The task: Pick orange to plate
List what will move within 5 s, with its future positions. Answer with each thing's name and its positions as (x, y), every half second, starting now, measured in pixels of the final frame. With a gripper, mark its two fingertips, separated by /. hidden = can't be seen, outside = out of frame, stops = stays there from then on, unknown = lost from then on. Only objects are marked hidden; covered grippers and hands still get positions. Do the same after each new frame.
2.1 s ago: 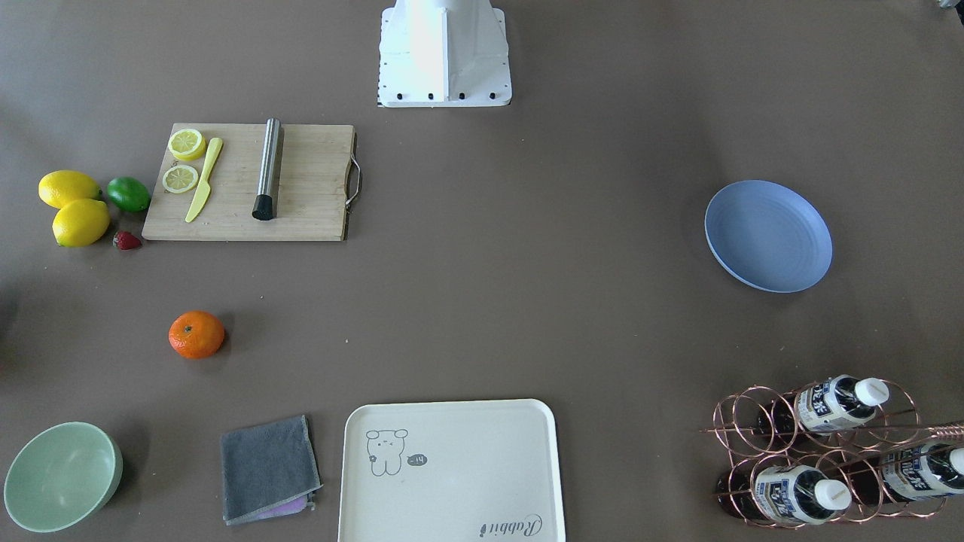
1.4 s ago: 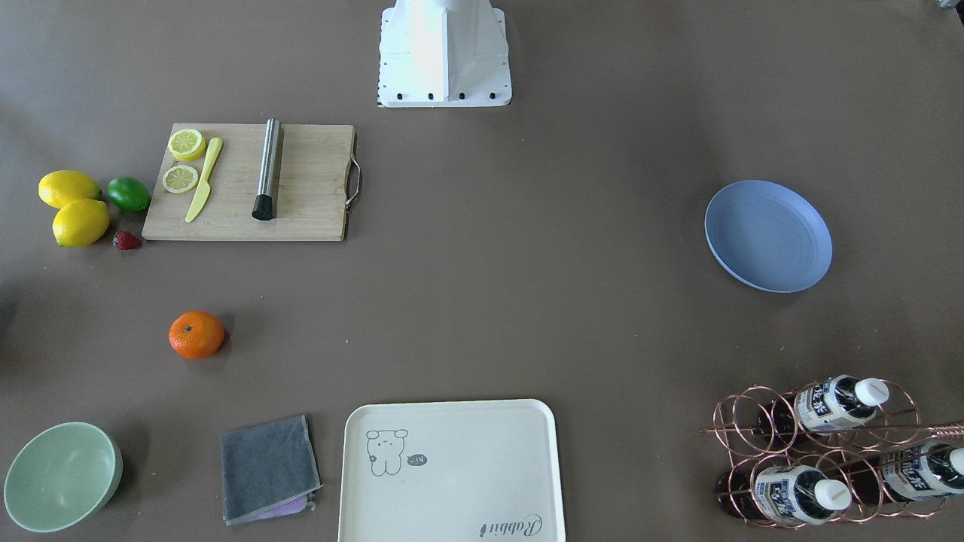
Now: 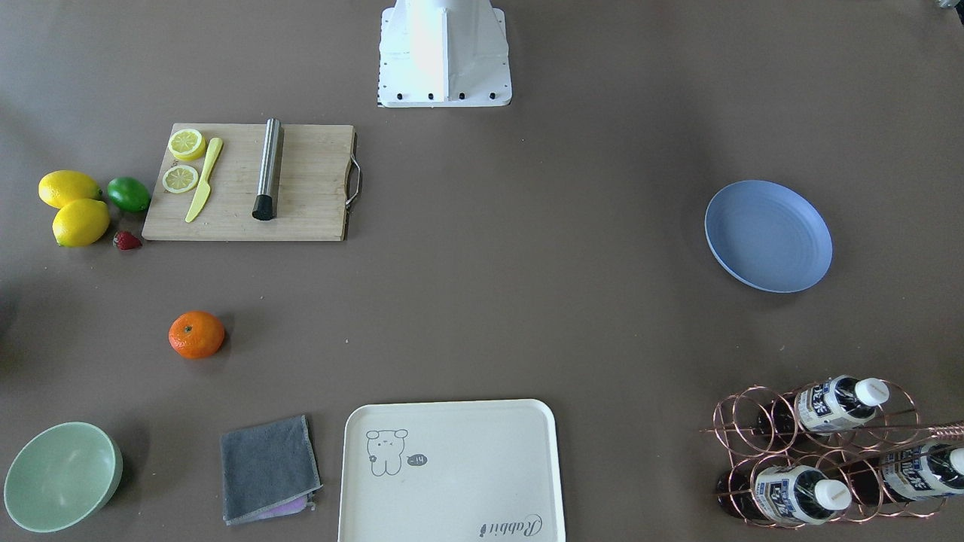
blue plate: (768, 236) (768, 236) (768, 236) (768, 236) (768, 236) (764, 238) (731, 251) (698, 263) (645, 273) (540, 276) (435, 279)
robot's left gripper: outside outside/(934, 221) (894, 240)/(850, 223) (860, 234)/(822, 218) (847, 234)/(814, 220) (832, 237)/(808, 226) (814, 236)/(812, 235) (772, 267)/(771, 266) (643, 290)/(641, 289) (516, 272)/(514, 271) (506, 276)/(502, 276)

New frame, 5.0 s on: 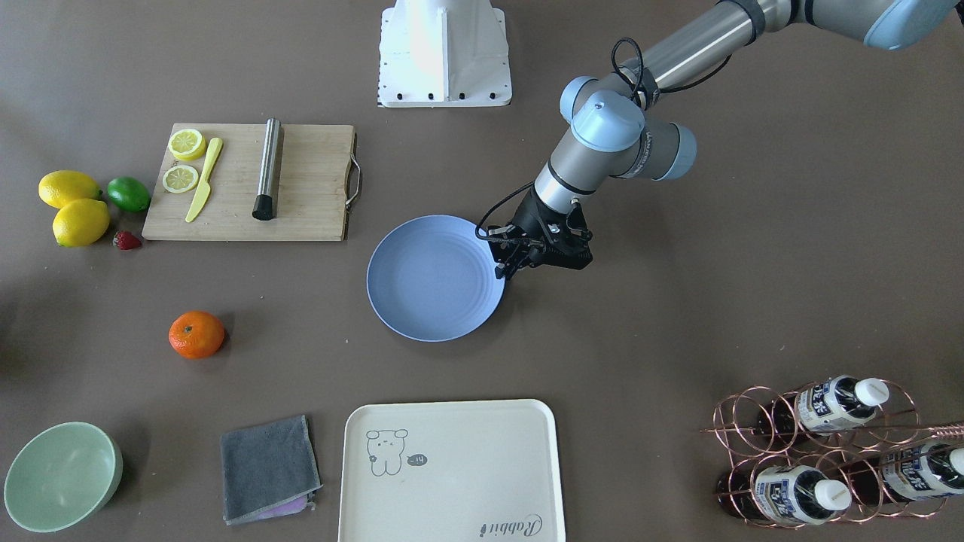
orange: (196, 334) (196, 334) (196, 334) (196, 334) (196, 334) (196, 334) (196, 334) (196, 334) (196, 334) (196, 334) (245, 320)
robot's left gripper: (506, 276)/(502, 276) (563, 284)/(526, 278) (769, 270)/(720, 254) outside/(942, 220) outside outside outside outside outside stops
robot's right gripper: outside (16, 266)/outside (87, 290)/(22, 298) (135, 299)/(70, 306) (171, 315)/(106, 323) (207, 333)/(145, 339) (213, 338)/(152, 344) (218, 335)/(158, 341) (223, 332)/(164, 339) (226, 334)/(169, 340) (238, 332)/(191, 335)

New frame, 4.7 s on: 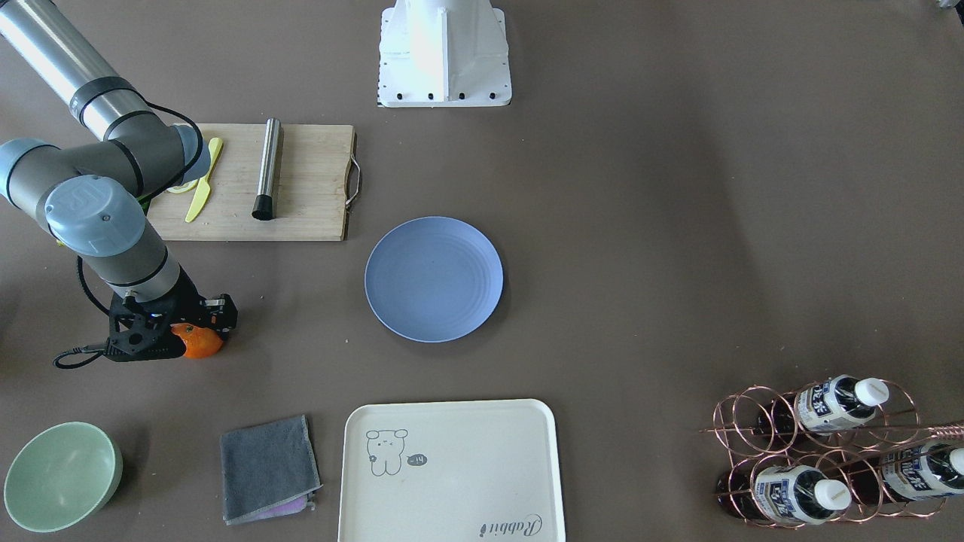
orange: (196, 334) (282, 309) (368, 284) (421, 271) (429, 276) (437, 281) stops
robot's right gripper: (226, 335)/(175, 339) (261, 326)/(213, 327) (387, 292)/(342, 289) (449, 276)/(406, 269) (453, 284)/(412, 278) (460, 286)/(408, 281) (420, 311)/(361, 306) (196, 320)/(126, 327) outside outside outside

